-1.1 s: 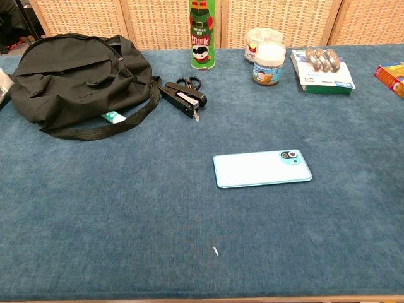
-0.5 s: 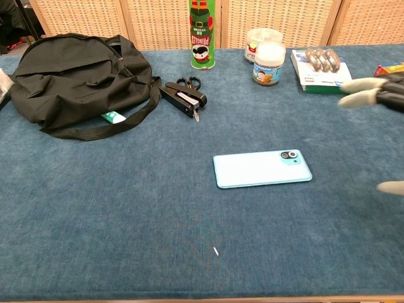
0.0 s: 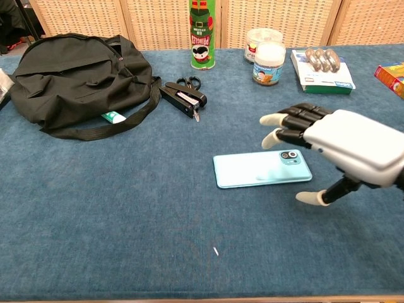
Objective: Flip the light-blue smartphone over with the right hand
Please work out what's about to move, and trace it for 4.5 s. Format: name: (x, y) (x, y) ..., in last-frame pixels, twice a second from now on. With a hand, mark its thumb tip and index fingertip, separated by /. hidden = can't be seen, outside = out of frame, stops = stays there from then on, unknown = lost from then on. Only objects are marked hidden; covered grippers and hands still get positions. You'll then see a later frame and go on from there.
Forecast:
light-blue smartphone: (261, 169) (261, 169) (261, 169) (260, 167) (253, 157) (244, 140) (235, 122) (222, 125) stops
white five-fingered robot hand: (297, 196)/(264, 146) (284, 188)/(256, 150) (281, 188)/(251, 153) (275, 186)/(249, 155) (266, 170)/(252, 151) (256, 139)/(252, 129) (246, 112)/(241, 102) (246, 118)/(229, 79) (288, 97)/(270, 38) (389, 43)/(403, 0)

